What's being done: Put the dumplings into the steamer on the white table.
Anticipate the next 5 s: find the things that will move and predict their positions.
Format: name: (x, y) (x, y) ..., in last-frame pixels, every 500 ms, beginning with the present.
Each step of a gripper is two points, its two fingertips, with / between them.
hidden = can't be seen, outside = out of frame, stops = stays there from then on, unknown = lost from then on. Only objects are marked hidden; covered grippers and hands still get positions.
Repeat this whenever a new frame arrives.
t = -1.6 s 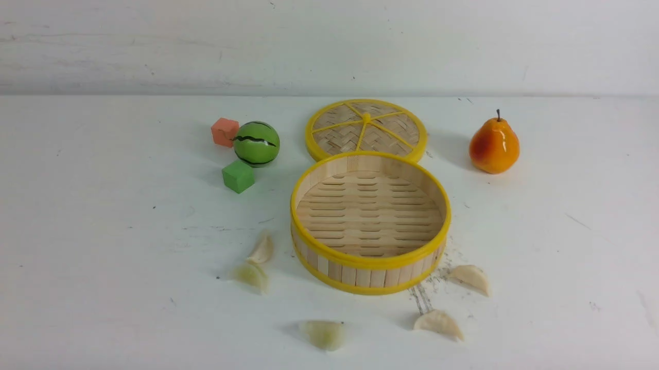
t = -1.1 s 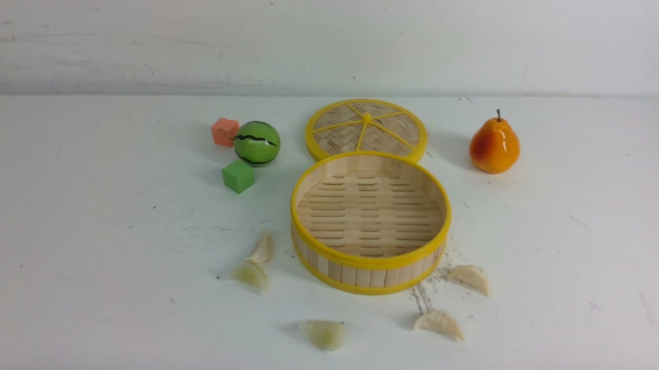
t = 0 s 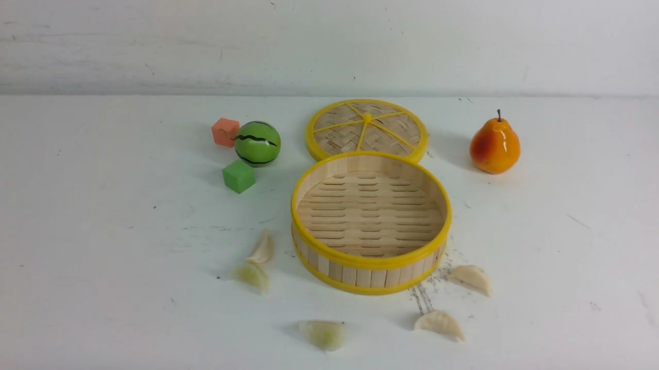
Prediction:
robot's left gripper: outside outside outside outside outside (47, 367)/(33, 347) outside/(6, 307) (79, 342)/(79, 342) (168, 242)/(168, 242) (229, 214)/(261, 223) (240, 236)/(280, 252)
robot's right gripper: outside outside outside outside outside outside outside outside (614, 318)/(615, 318) (608, 305)/(610, 304) (607, 303)/(609, 301)

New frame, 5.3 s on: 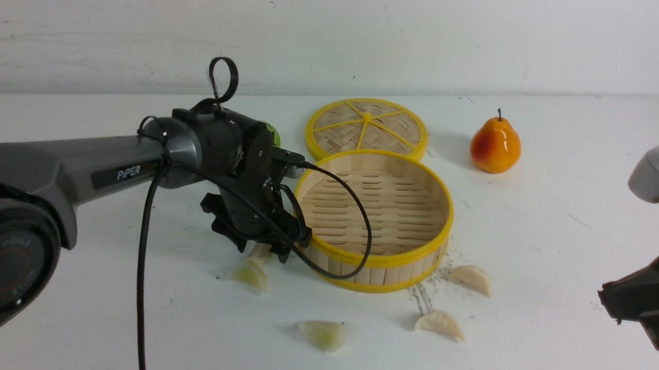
white dumpling: (262, 249) (252, 236) (344, 199) (392, 184) (401, 187) (408, 189) stops
robot's left gripper: (249, 242)/(287, 257) (250, 246)/(267, 253) (384, 152)/(404, 155) (389, 171)/(407, 171) (363, 136)/(407, 139) (293, 51)/(346, 61) (200, 264)/(248, 263) (217, 281)/(256, 267) (223, 292)/(259, 276) (241, 285)/(274, 265) (228, 247)/(265, 249)
robot's right gripper: (608, 303)/(610, 301) (602, 315)/(606, 313) (587, 332)/(591, 330) outside/(621, 367) (617, 366)/(622, 361) (611, 357)/(617, 351) (605, 358)/(612, 351) (598, 366)/(605, 358) (596, 359)/(602, 351) stops

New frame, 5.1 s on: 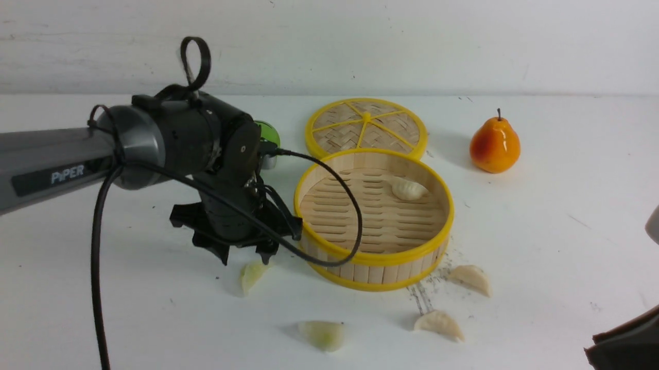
pale green dumpling: (252, 275) (250, 276) (281, 215) (368, 186) (373, 197) stops
pale green dumpling: (323, 334) (323, 334) (323, 334) (323, 334) (323, 334) (323, 334) (323, 334) (323, 334) (323, 334) (326, 335) (338, 333)
robot's left gripper: (229, 252)/(266, 257) (241, 268)/(268, 273) (278, 181)/(296, 182) (361, 180)/(378, 181) (367, 191)/(385, 191) (352, 177)/(389, 178) (326, 116)/(372, 122) (220, 287)/(260, 313) (285, 323)/(293, 363) (317, 320)/(318, 358) (331, 328)/(332, 358)

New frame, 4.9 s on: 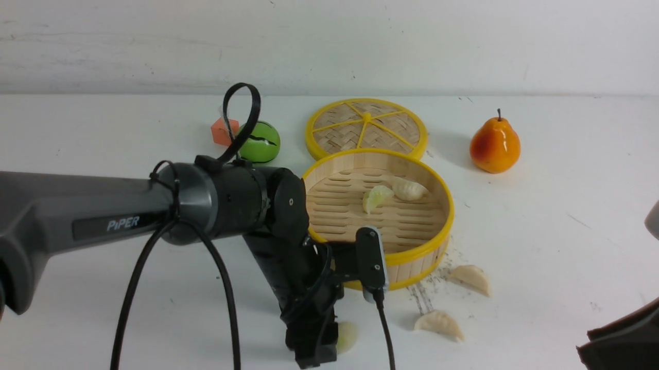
pale green dumpling: (337, 337) (343, 317) (334, 209) (336, 184) (334, 188) stops
white dumpling: (440, 324) (440, 324) (440, 324) (440, 324) (440, 324) (440, 324) (440, 324) (440, 324) (442, 324) (431, 283) (389, 217)
robot's left gripper: (330, 327)/(330, 363) (338, 319)/(348, 335) (352, 161)/(372, 164) (331, 184)/(348, 184) (323, 193)/(352, 193) (310, 68)/(333, 69) (172, 65)/(172, 65) outside outside outside outside
robot's right gripper: (588, 361)/(598, 349) (586, 357)/(596, 344) (582, 347)/(593, 334) (580, 339)/(591, 325) (578, 335)/(590, 321) (576, 306)/(585, 296) (515, 272)/(516, 271) (447, 306)/(455, 286) (428, 338)/(437, 298) (432, 296)/(439, 284) (368, 208)/(381, 202)

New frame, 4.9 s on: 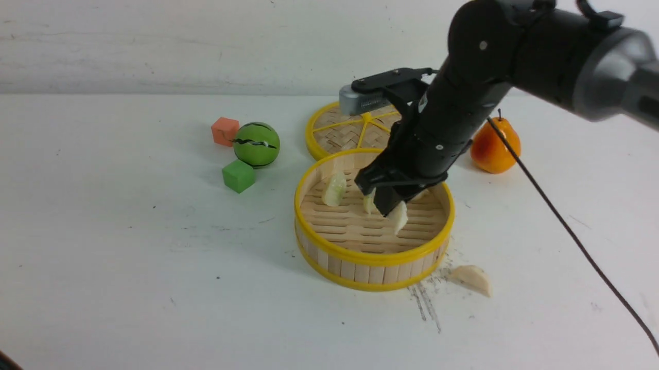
white dumpling: (395, 214) (364, 232) (353, 235) stops
white dumpling: (470, 279) (470, 279) (470, 279) (470, 279) (471, 279) (476, 277) (473, 251) (407, 217) (391, 233) (383, 233) (383, 233)
robot's right gripper: (381, 207)/(394, 201) (348, 232)/(361, 226) (347, 240)/(382, 223) (457, 228)/(485, 203) (483, 283)/(500, 259) (458, 289)/(468, 270) (466, 235)/(478, 225) (385, 214)/(397, 202) (380, 228)/(393, 218) (385, 234)/(412, 217) (446, 157)/(451, 153)

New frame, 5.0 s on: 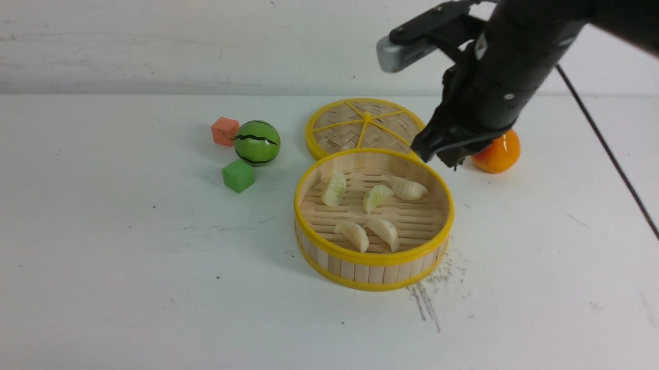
robot's left gripper: outside outside outside outside outside outside outside outside outside outside/(8, 350) outside
robot's right gripper: (446, 157)/(451, 153) (582, 194)/(582, 194) outside outside outside outside outside stops

